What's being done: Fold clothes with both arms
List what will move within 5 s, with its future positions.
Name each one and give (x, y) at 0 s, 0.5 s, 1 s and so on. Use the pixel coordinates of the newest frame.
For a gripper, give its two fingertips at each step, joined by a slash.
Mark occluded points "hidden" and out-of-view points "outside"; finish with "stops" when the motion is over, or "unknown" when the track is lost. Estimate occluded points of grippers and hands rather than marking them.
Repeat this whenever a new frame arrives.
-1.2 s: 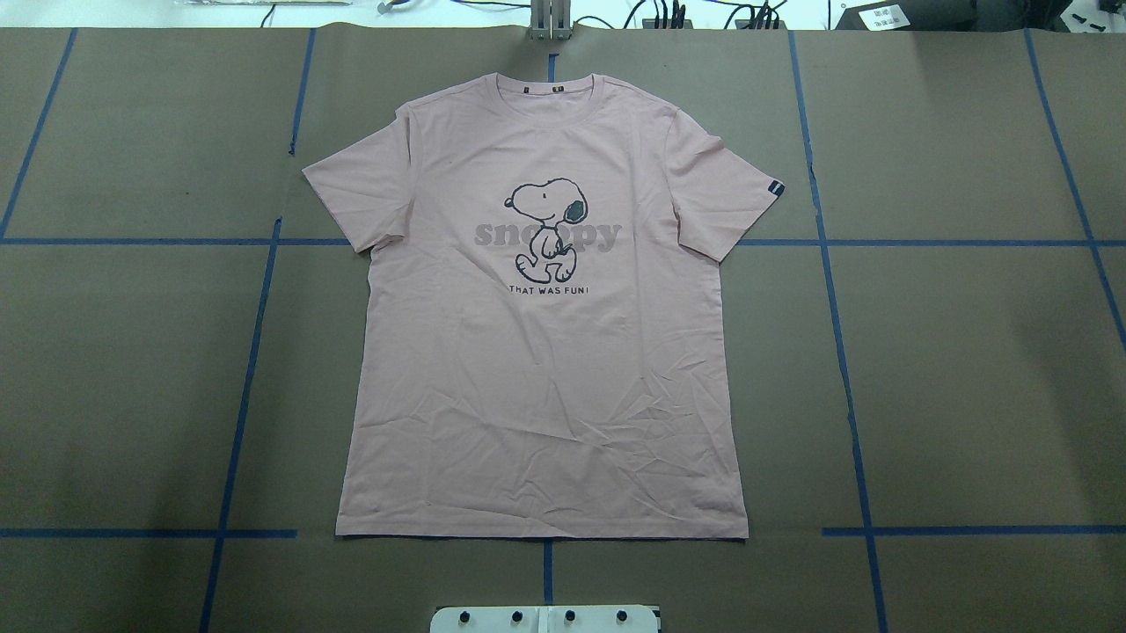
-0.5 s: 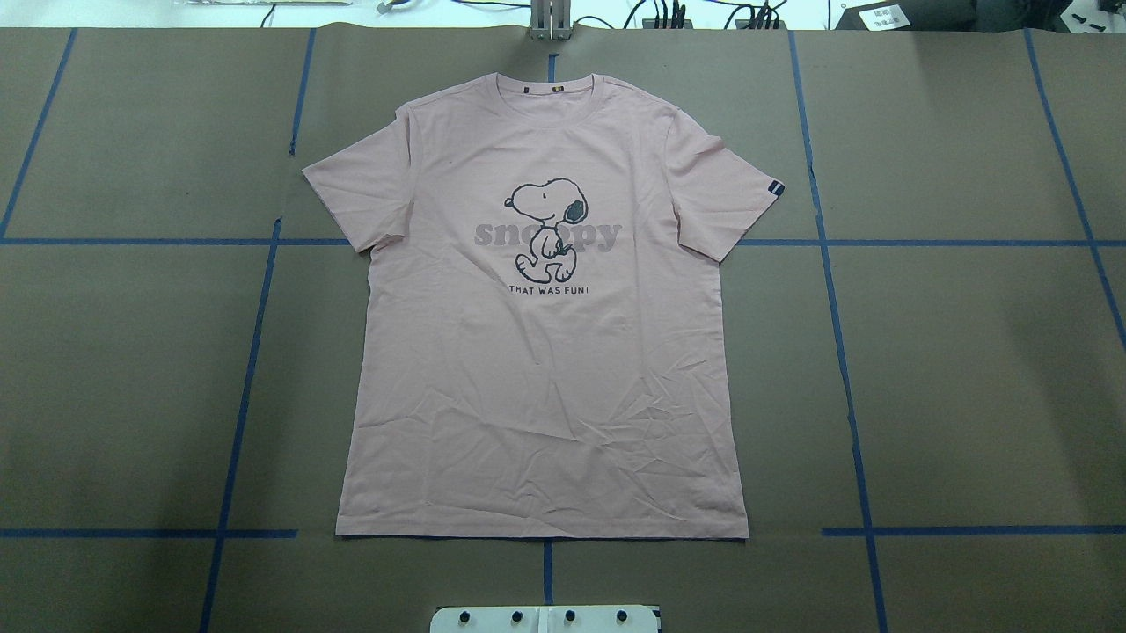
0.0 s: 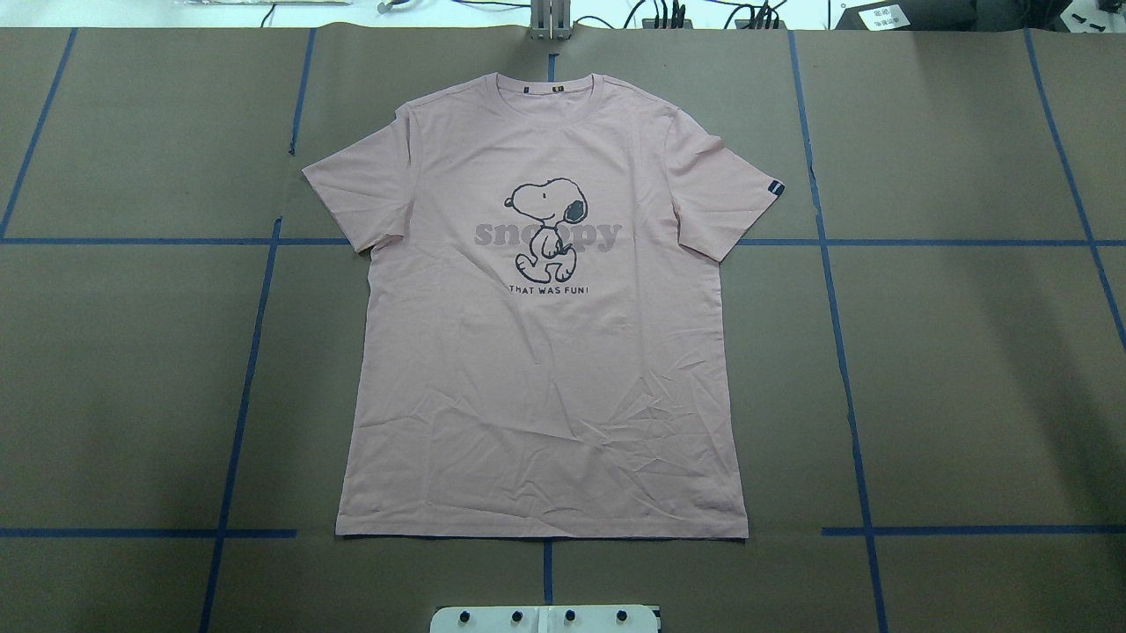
robot's left gripper: outside outside outside outside/(48, 91) (1, 45)/(51, 91) (5, 39)/(55, 85) stops
robot's right gripper: outside outside (1066, 93)/outside (896, 94)/(951, 104) (796, 126)/(836, 135) (769, 166)/(801, 170) (764, 173)/(792, 176) (756, 181)/(783, 183) (761, 183)/(784, 185) (769, 176)/(770, 176) (725, 145)/(726, 146)

